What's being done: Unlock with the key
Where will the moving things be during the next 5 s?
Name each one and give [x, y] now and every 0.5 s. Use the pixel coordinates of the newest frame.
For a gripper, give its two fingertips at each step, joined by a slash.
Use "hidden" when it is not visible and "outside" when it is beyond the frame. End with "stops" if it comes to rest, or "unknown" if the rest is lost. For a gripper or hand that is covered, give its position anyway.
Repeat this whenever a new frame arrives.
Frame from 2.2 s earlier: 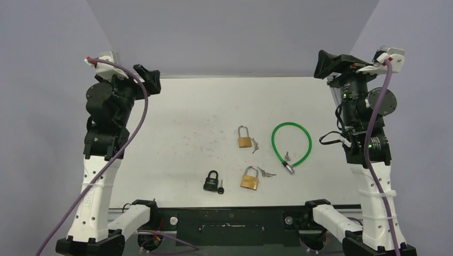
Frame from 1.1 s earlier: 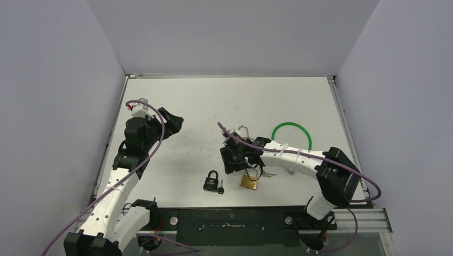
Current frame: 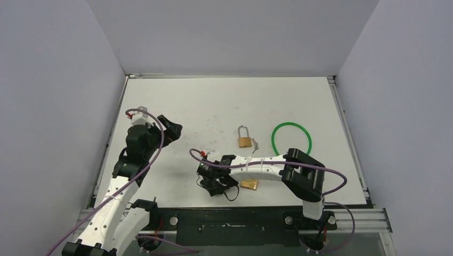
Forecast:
black-headed key: hidden hidden hidden hidden hidden hidden [220, 127] [220, 120] [221, 118] [236, 130] [252, 144]
robot's left gripper: [166, 133]/[181, 126] [165, 134]/[180, 126] [181, 141]/[194, 133] [211, 153]/[218, 146] [219, 152]/[220, 151] [221, 140]/[221, 140] [220, 123]/[220, 123] [220, 116]/[220, 116] [217, 117]/[218, 113] [200, 146]/[216, 144] [202, 180]/[220, 185]
robot's right gripper: [216, 192]/[228, 187] [220, 190]/[224, 188] [220, 169]/[224, 167] [216, 159]/[220, 156] [216, 158]/[220, 155] [212, 153]/[225, 145] [224, 125]/[233, 124] [221, 124]/[223, 124] [222, 122]/[223, 122] [245, 132]/[246, 132] [250, 141]/[251, 141]

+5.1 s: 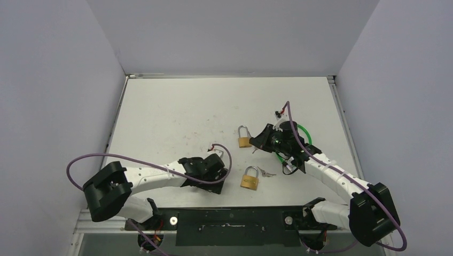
black padlock: hidden hidden hidden [212, 172] [213, 153] [213, 143] [209, 150] [207, 152] [207, 151] stops
black-headed key: [256, 148] [256, 149] [256, 149] [252, 148] [241, 145] [235, 144] [233, 146] [223, 155] [219, 158] stops
robot's left gripper: [201, 183]/[219, 190] [205, 179]/[221, 185] [208, 180]/[219, 184] [209, 166]/[219, 164] [215, 145]/[218, 137] [215, 151]/[214, 140] [210, 155]/[209, 143] [209, 156]/[207, 144] [209, 155]/[207, 144] [209, 153]/[207, 142] [209, 151]/[207, 140]
robot's right gripper: [251, 142]/[251, 142] [252, 145]/[253, 145] [253, 146]/[253, 146] [251, 143]/[252, 143] [244, 145]/[244, 145] [236, 148]/[237, 148] [236, 150]/[236, 150] [224, 162]/[224, 162] stops

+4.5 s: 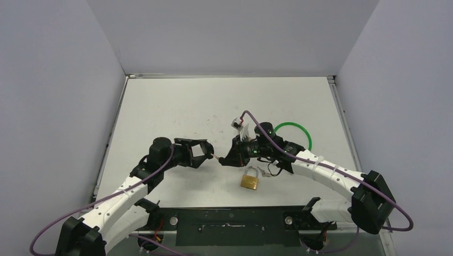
black padlock: [207, 149] [207, 147] [208, 149] [208, 150] [208, 152] [206, 151] [202, 147] [201, 145] [200, 135] [199, 126] [203, 124]
black-headed key: [219, 158] [219, 159] [220, 160] [220, 160] [220, 161] [218, 159] [214, 154] [210, 150] [209, 142] [207, 135] [207, 139]
robot's left gripper: [209, 153]/[207, 142] [209, 151]/[207, 140] [210, 155]/[210, 144] [209, 156]/[210, 145] [209, 156]/[210, 145] [208, 155]/[208, 145] [203, 151]/[204, 140] [202, 149]/[202, 139] [200, 142]/[200, 132] [202, 129]/[202, 120] [201, 126]/[205, 122]
robot's right gripper: [222, 163]/[223, 163] [223, 164]/[223, 164] [223, 161]/[223, 161] [223, 164]/[223, 164] [223, 166]/[223, 165] [221, 163]/[221, 163] [214, 156]/[215, 156] [210, 152]/[210, 152] [206, 145]/[207, 145] [207, 137]/[208, 137] [214, 117]/[224, 118]

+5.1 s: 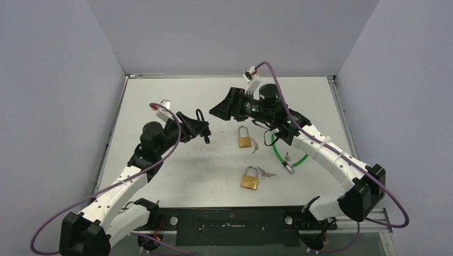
black padlock: [203, 124] [208, 126] [212, 127] [215, 127] [216, 127] [215, 130] [214, 131] [212, 131] [203, 131] [196, 129] [193, 122]
black-headed key: [207, 139] [207, 140] [211, 141] [212, 140] hidden [212, 145] [211, 146] [210, 146] [202, 143] [196, 139] [189, 129]
robot's left gripper: [202, 125]/[207, 123] [208, 123]/[213, 124] [208, 125]/[213, 127] [200, 120]/[212, 125] [214, 129]/[224, 134] [217, 134]/[220, 135] [215, 136]/[218, 137] [216, 136]/[219, 137] [212, 136]/[214, 135] [198, 136]/[201, 134] [192, 124]/[198, 118]
robot's right gripper: [210, 112]/[221, 112] [204, 118]/[209, 117] [205, 119]/[206, 119] [212, 118]/[212, 118] [209, 118]/[209, 118] [209, 118]/[214, 119] [209, 115]/[216, 117] [211, 117]/[211, 117] [222, 103]/[229, 106] [230, 110]/[240, 112] [232, 111]/[241, 114]

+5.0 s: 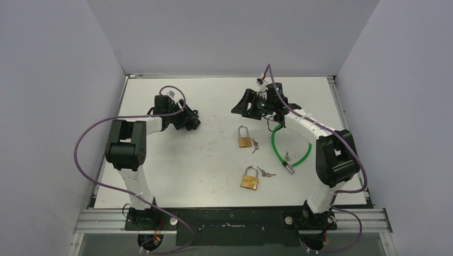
bunch of small silver keys: [255, 145] [255, 145] [255, 145] [255, 145] [255, 145] [256, 145] [251, 132] [234, 128] [228, 131] stops
robot's left gripper: [191, 123]/[198, 117] [179, 126]/[193, 119] [174, 123]/[189, 117] [177, 130]/[190, 123] [178, 131]/[191, 124] [178, 130]/[191, 123] [182, 126]/[194, 118] [213, 122]/[218, 118] [220, 126]/[224, 122] [222, 122]/[223, 122] [222, 122]/[222, 122]
robot's right gripper: [233, 111]/[241, 114] [239, 114]/[249, 117] [246, 131]/[255, 131] [254, 139]/[260, 138] [255, 145]/[258, 145] [255, 143]/[255, 143] [255, 132]/[255, 132] [233, 128]/[233, 128] [228, 129]/[228, 129] [226, 131]/[226, 131] [220, 131]/[233, 129]

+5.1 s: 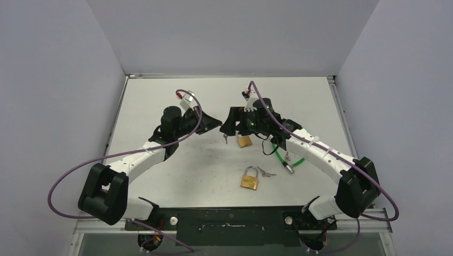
bunch of small silver keys: [225, 134] [227, 130] [227, 128] [225, 129] [223, 125] [224, 124] [227, 125] [228, 122] [228, 120] [247, 121] [263, 131]
robot's left gripper: [222, 122]/[222, 122] [226, 118]/[226, 118] [226, 117]/[226, 117] [225, 115]/[225, 115] [224, 112]/[224, 112] [224, 112]/[224, 112] [224, 113]/[224, 113] [224, 113]/[224, 113] [217, 106]/[221, 109] [215, 111]/[225, 111] [234, 138]/[249, 135]
robot's right gripper: [221, 129]/[234, 128] [225, 123]/[231, 121] [227, 121]/[228, 120] [226, 122]/[228, 121] [225, 124]/[226, 123] [228, 120]/[230, 118] [227, 121]/[228, 119] [226, 121]/[226, 121] [228, 118]/[228, 118] [249, 115]/[249, 115] [267, 133]/[267, 133]

